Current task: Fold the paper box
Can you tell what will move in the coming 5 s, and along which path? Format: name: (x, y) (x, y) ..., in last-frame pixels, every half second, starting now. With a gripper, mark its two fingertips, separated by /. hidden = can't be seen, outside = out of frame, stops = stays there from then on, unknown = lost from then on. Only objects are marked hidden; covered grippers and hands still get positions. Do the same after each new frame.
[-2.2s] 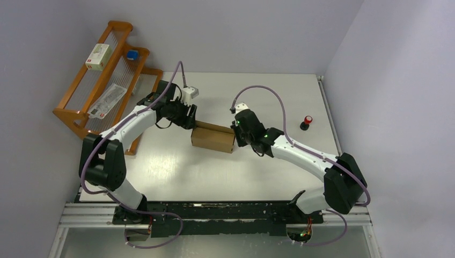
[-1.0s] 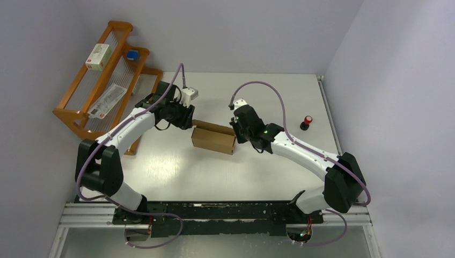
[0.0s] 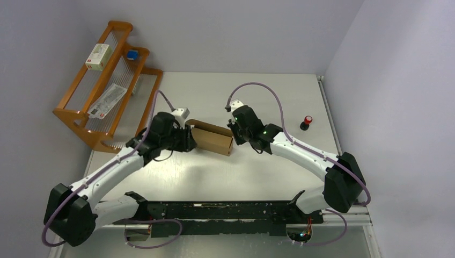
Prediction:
robot's left gripper: (191, 143)/(197, 144) (211, 153)/(215, 153) (213, 149)/(217, 149) (208, 148)/(211, 148) (209, 147)/(212, 147) (220, 143)/(223, 143) (221, 137)/(226, 137) (197, 119)/(211, 120) (173, 108)/(189, 112) (178, 114)/(191, 121) (181, 117)/(192, 123)
robot's right gripper: (235, 135)/(235, 135) (233, 136)/(233, 136) (225, 134)/(233, 128) (207, 128)/(212, 123) (207, 129)/(207, 129) (209, 127)/(209, 127) (212, 128)/(214, 122) (225, 120)/(234, 111) (239, 126)/(250, 121) (236, 130)/(244, 126) (236, 130)/(240, 128)

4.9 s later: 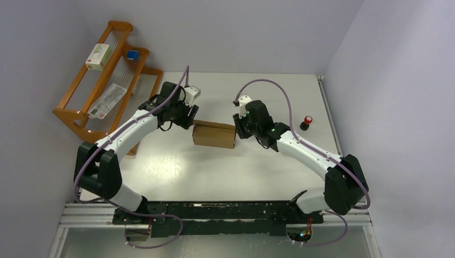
robot's left gripper: (181, 117)/(192, 123) (183, 118)/(192, 124) (190, 122)/(192, 124) (192, 125)/(193, 126) (192, 127)/(195, 127) (194, 129)/(196, 129) (195, 130)/(198, 130) (195, 132)/(198, 132) (195, 131)/(199, 131) (194, 127)/(199, 127) (189, 128)/(196, 128)

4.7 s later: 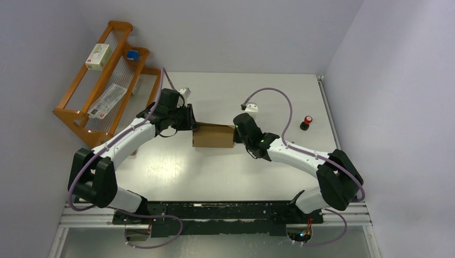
robot's left gripper: (193, 127)/(198, 127) (185, 130)/(192, 131) (183, 126)/(189, 128) (185, 127)/(191, 130) (186, 129)/(188, 130) (184, 129)/(189, 130) (182, 133)/(190, 136) (181, 140)/(193, 138) (186, 139)/(197, 136) stops

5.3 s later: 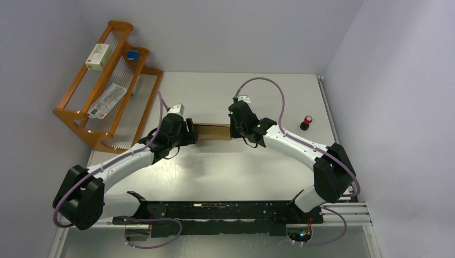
robot's left gripper: (185, 137)/(198, 135) (179, 112)/(194, 117) (175, 120)/(188, 128) (179, 125)/(187, 132) (180, 127)/(185, 131) (184, 128)/(185, 128) (185, 126)/(186, 127) (180, 124)/(185, 128) (177, 126)/(184, 129) (183, 126)/(185, 126) (183, 124)/(188, 126)

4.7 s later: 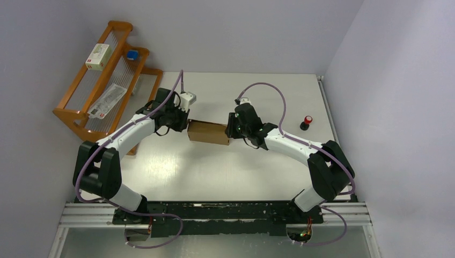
robot's left gripper: (186, 126)/(186, 127) (182, 121)/(188, 124) (190, 120)/(200, 130) (186, 114)/(199, 127) (193, 112)/(206, 128) (205, 109)/(216, 124) (209, 102)/(221, 116) (205, 99)/(216, 117) (212, 111)/(221, 127) (210, 105)/(221, 118) (208, 102)/(220, 114)

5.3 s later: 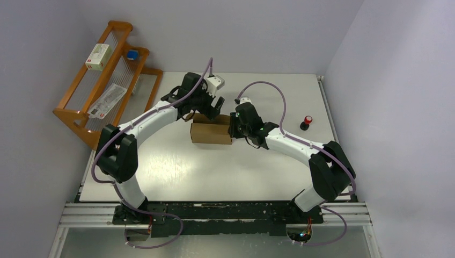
robot's left gripper: (206, 101)/(219, 113) (171, 100)/(188, 109) (179, 113)/(192, 121) (187, 116)/(191, 119) (190, 117)/(191, 118) (192, 119)/(192, 119) (192, 121)/(193, 121) (193, 122)/(193, 122) (193, 125)/(193, 125) stops

